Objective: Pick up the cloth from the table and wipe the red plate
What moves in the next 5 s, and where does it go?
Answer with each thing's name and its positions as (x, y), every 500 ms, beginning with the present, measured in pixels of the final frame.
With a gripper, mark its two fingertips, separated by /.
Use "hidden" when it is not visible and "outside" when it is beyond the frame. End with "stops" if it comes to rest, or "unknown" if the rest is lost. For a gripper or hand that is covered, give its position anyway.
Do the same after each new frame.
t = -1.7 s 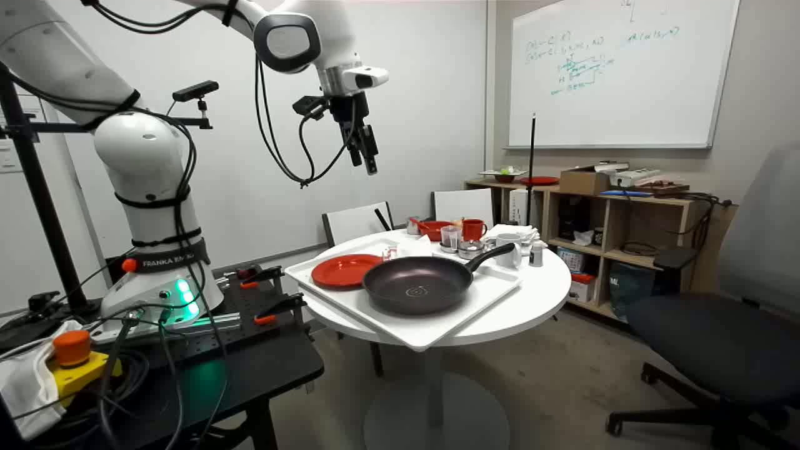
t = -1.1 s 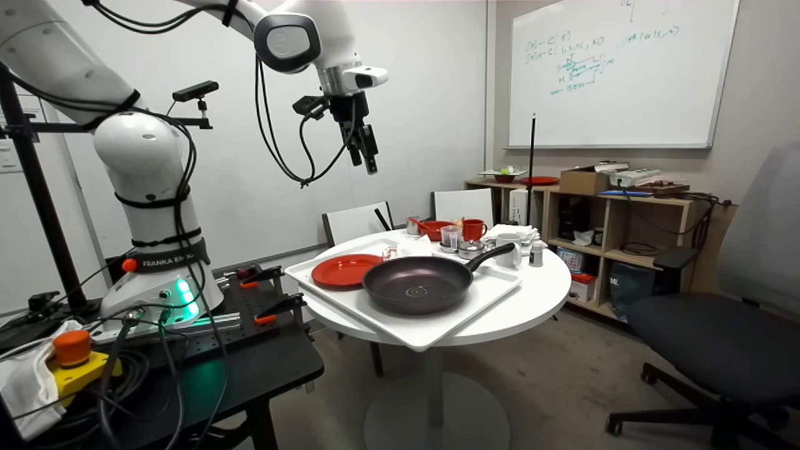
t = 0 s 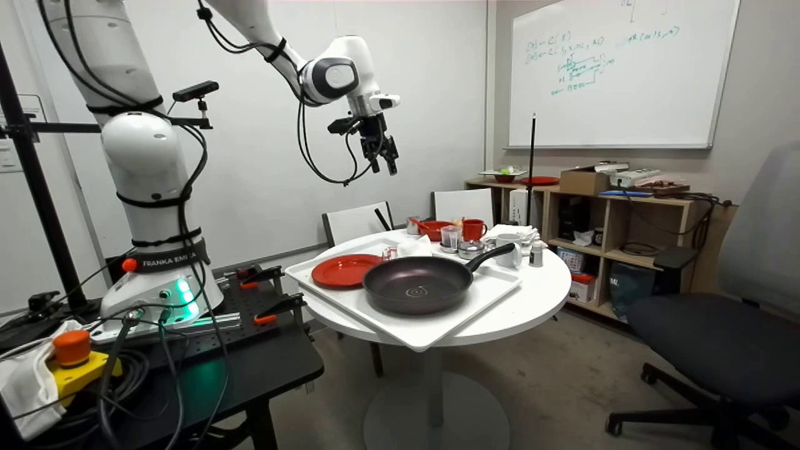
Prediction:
gripper: (394, 175)/(378, 173) (411, 185)/(397, 187) (414, 207)/(400, 207) (415, 225)/(399, 223) (415, 239)/(396, 237) (415, 245)/(396, 243) (418, 245)/(398, 242) (420, 246)/(400, 243) (415, 255)/(395, 251) (411, 259)/(401, 257) (406, 256)/(402, 255)

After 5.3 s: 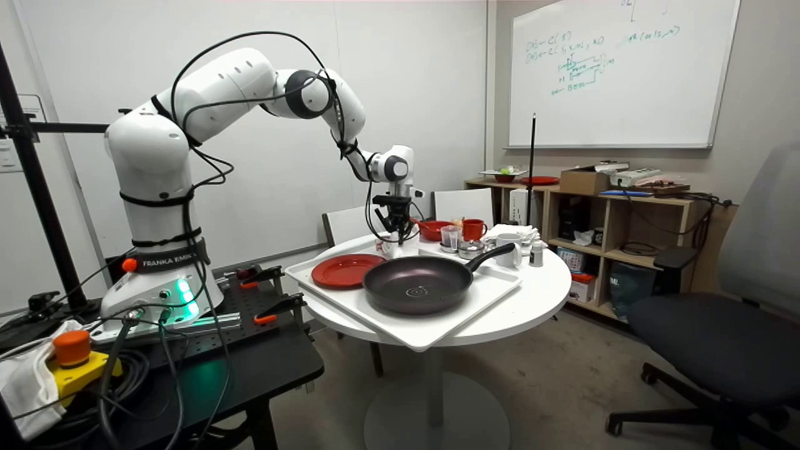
white cloth with red pattern: (400, 248) (386, 239) (361, 249) (346, 258) (346, 261) (350, 265) (350, 266) (341, 264) (331, 263) (344, 264) (353, 265)
gripper: (400, 246)/(396, 245) (388, 239)/(384, 238) (364, 252)/(360, 252) (347, 262)/(344, 261) (349, 266)/(346, 265) (355, 271)/(353, 269) (354, 272)/(352, 270) (339, 268)/(336, 267) (331, 268)/(327, 266) (346, 269)/(343, 267) (358, 270)/(356, 268)

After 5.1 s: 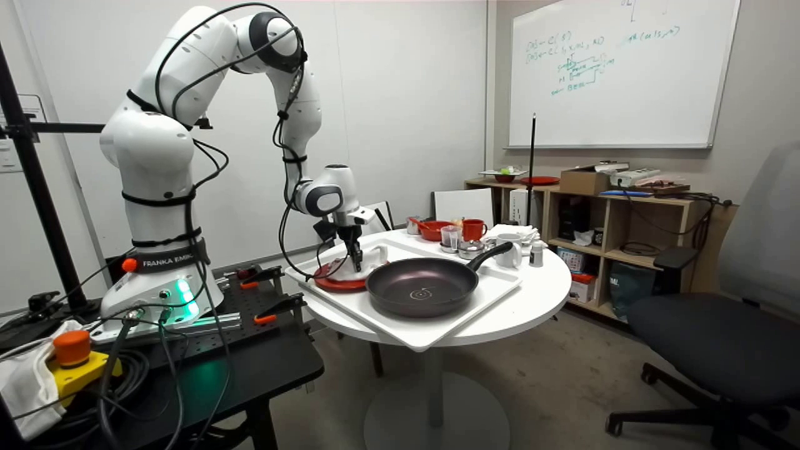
white cloth with red pattern: (354, 265) (354, 266) (343, 265) (332, 264) (329, 264) (338, 262) (345, 259) (352, 257) (361, 254) (373, 250) (385, 246)
gripper: (359, 271)/(357, 269) (361, 274)/(360, 271) (342, 270)/(340, 268) (330, 269)/(326, 268) (329, 268)/(325, 268) (341, 267)/(337, 266) (350, 264)/(346, 263) (355, 259)/(351, 259) (366, 254)/(362, 253) (376, 255)/(372, 255) (390, 252)/(386, 252)

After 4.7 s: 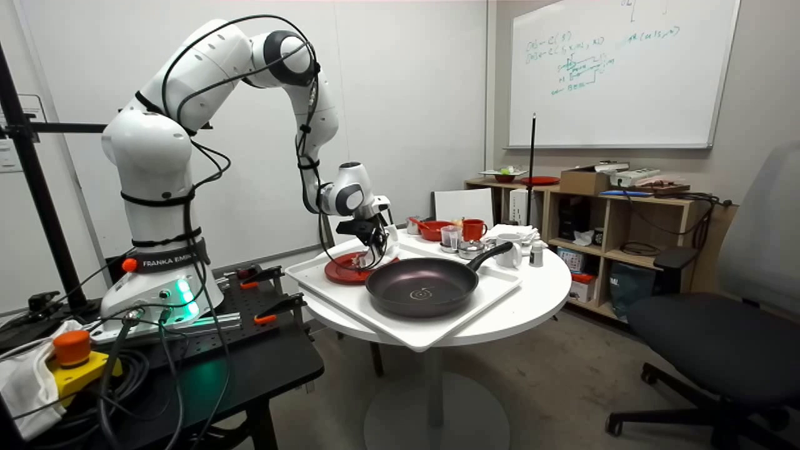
white cloth with red pattern: (378, 249) (389, 245) (383, 246) (368, 246) (357, 245) (360, 232) (369, 217) (380, 217) (394, 217) (407, 221) (409, 232)
gripper: (380, 255)/(376, 255) (392, 252)/(388, 251) (384, 251)/(380, 251) (367, 248)/(363, 248) (356, 242)/(352, 242) (361, 228)/(357, 228) (369, 216)/(364, 217) (377, 219)/(373, 219) (394, 218)/(390, 217) (408, 222)/(405, 221) (406, 234)/(403, 233)

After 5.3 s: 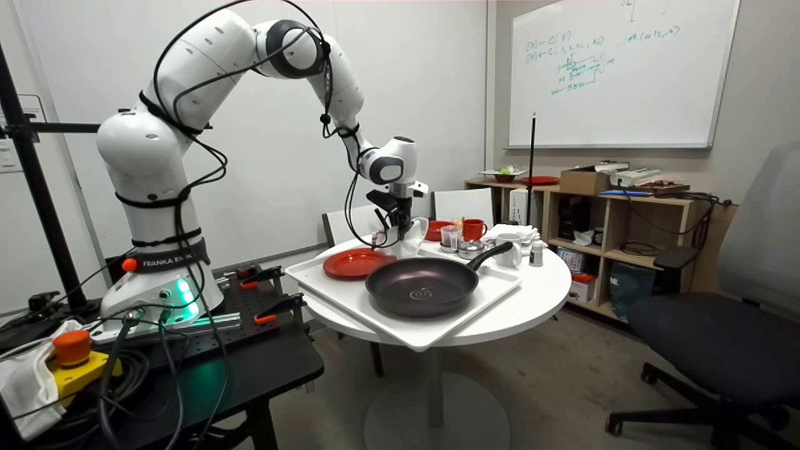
white cloth with red pattern: (404, 240) (401, 244) (405, 245) (412, 245) (419, 245) (421, 248) (420, 251) stops
gripper: (401, 241)/(398, 239) (399, 246)/(397, 244) (401, 250)/(398, 248) (408, 247)/(406, 245) (415, 244)/(413, 242) (419, 252)/(417, 250) (419, 260)/(417, 258) (417, 260)/(414, 258) (416, 262)/(410, 257) (414, 265)/(403, 254) (410, 258)/(399, 248)

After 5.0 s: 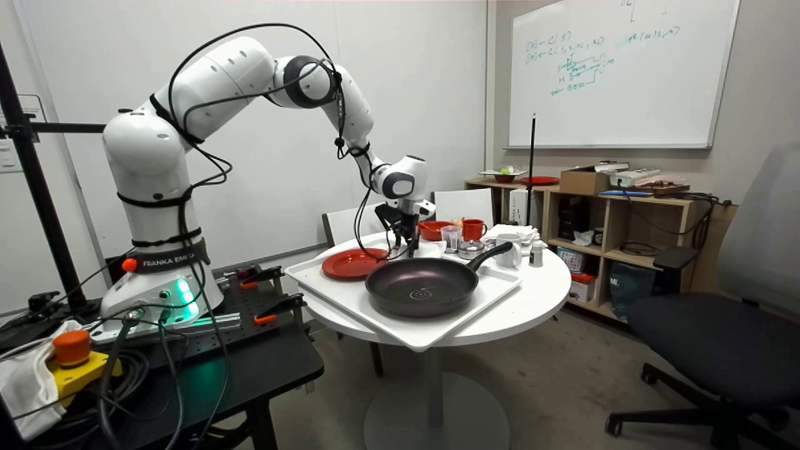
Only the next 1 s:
gripper: (410, 258)/(399, 248) (396, 241)/(385, 233) (387, 232)/(375, 225)

